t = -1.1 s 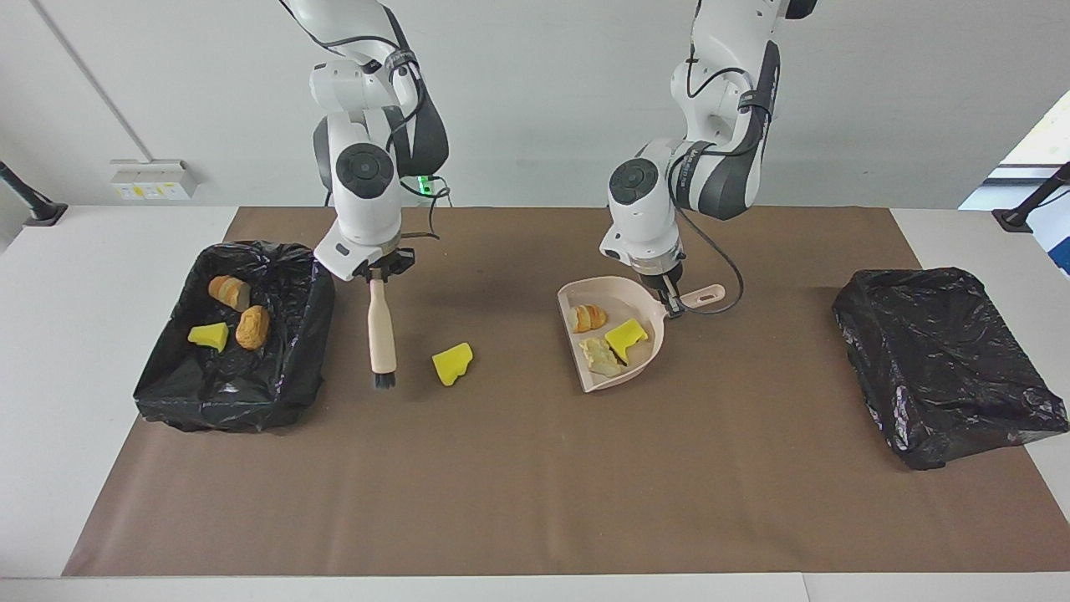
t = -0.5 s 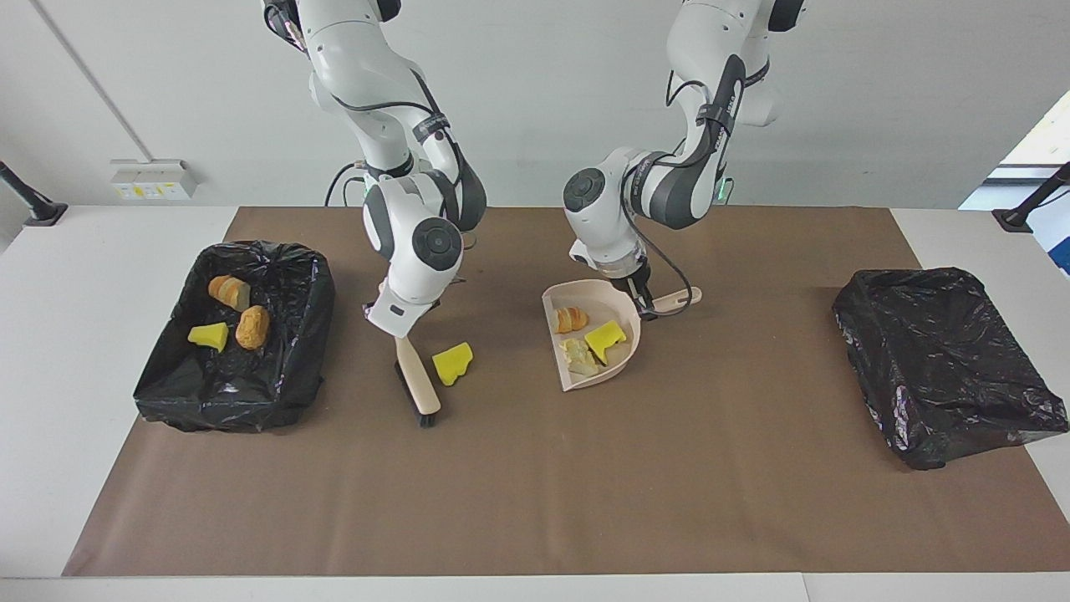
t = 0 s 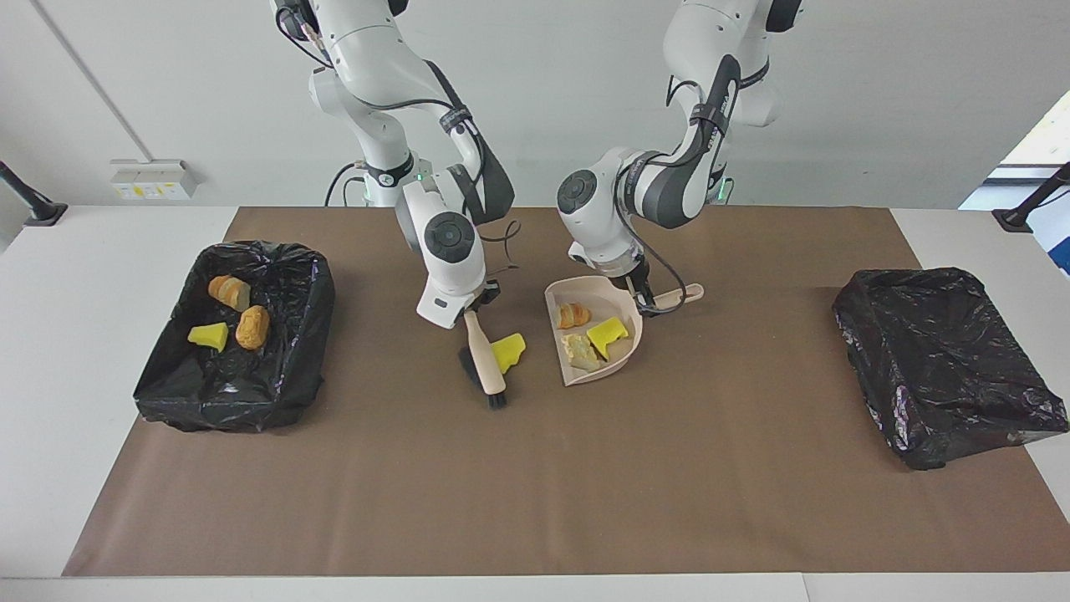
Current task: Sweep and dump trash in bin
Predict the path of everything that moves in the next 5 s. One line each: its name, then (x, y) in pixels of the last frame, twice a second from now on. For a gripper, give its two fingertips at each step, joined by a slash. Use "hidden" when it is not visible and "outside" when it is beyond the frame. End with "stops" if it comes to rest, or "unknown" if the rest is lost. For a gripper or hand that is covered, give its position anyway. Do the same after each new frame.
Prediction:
wooden-handled brush: (483, 356) (551, 315) (550, 308) (503, 278) (502, 258) (538, 254) (532, 257) stops
beige dustpan: (600, 326) (600, 326) (600, 326) (605, 326) (706, 310) (860, 305) (959, 293) (990, 304) (1005, 307) (1020, 303) (1029, 290)
yellow sponge chunk: (507, 351) (581, 323) (583, 319) (582, 318) (678, 300) (833, 296) (934, 285) (961, 297) (943, 316) (926, 328) (924, 321)
yellow sponge wedge: (607, 336) (617, 333) (617, 333) (620, 334) (723, 325) (885, 312) (987, 302) (1023, 312) (1017, 314) (1012, 302) (977, 343)
small golden croissant: (573, 316) (597, 306) (600, 304) (605, 306) (703, 290) (842, 283) (937, 273) (980, 282) (963, 289) (911, 301) (929, 374)
pale bread piece: (580, 353) (588, 350) (590, 350) (587, 351) (685, 338) (865, 336) (975, 322) (989, 334) (988, 341) (990, 338) (886, 311)
robot's left gripper: (650, 303)/(654, 315) (650, 302)/(654, 314) (650, 302)/(654, 314) (668, 308)/(672, 320) (766, 297)/(771, 311) (918, 274)/(932, 286) (1034, 264)/(1051, 275) outside outside outside outside
robot's right gripper: (459, 313)/(471, 309) (533, 273)/(544, 269) (538, 266)/(549, 262) (472, 213)/(485, 212) (498, 206)/(510, 206) (532, 208)/(544, 207) (530, 218)/(541, 218) (527, 218)/(537, 219) (527, 224)/(539, 224) (520, 223)/(551, 224) (495, 231)/(538, 234)

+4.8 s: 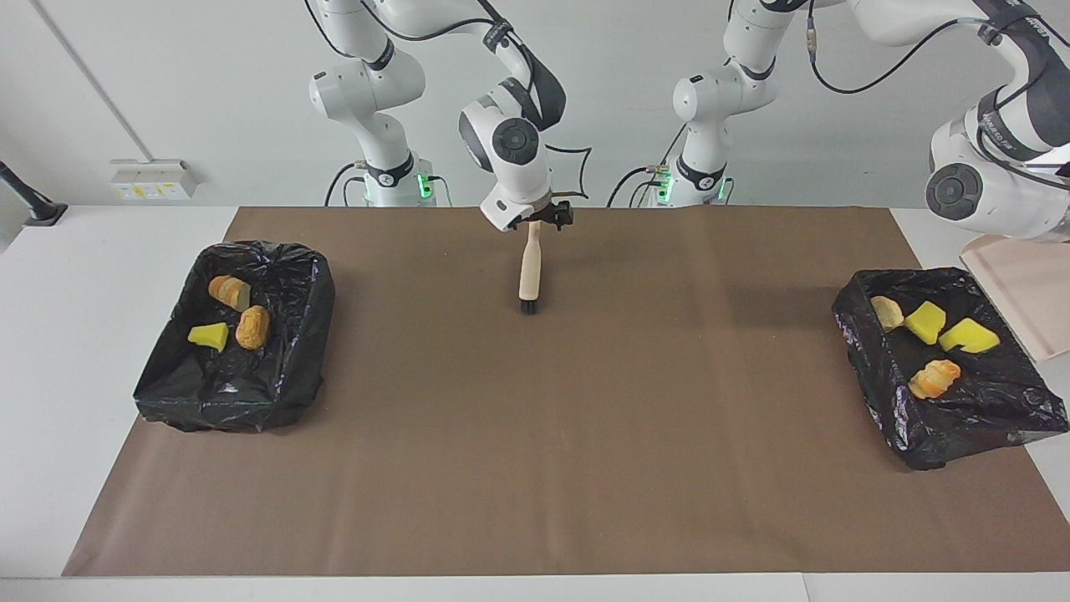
beige dustpan: (1037, 291) (1015, 289) (843, 345) (740, 383) (639, 401) (589, 398) (575, 402) (571, 409) stops
yellow sponge wedge: (970, 336) (991, 356) stops
robot's left gripper: outside outside (905, 301)/(919, 314) (755, 336)/(770, 346) (645, 336)/(661, 341) (576, 338)/(592, 338) (556, 350)/(572, 349) (557, 351)/(575, 350) (574, 344)/(620, 339) (688, 305)/(742, 303) (793, 227)/(854, 234)
robot's right gripper: (511, 230)/(553, 232) (468, 226)/(514, 230) (357, 230)/(409, 233) (252, 217)/(309, 221) (243, 214)/(300, 216) (233, 191)/(292, 190) (230, 176)/(290, 175) stops

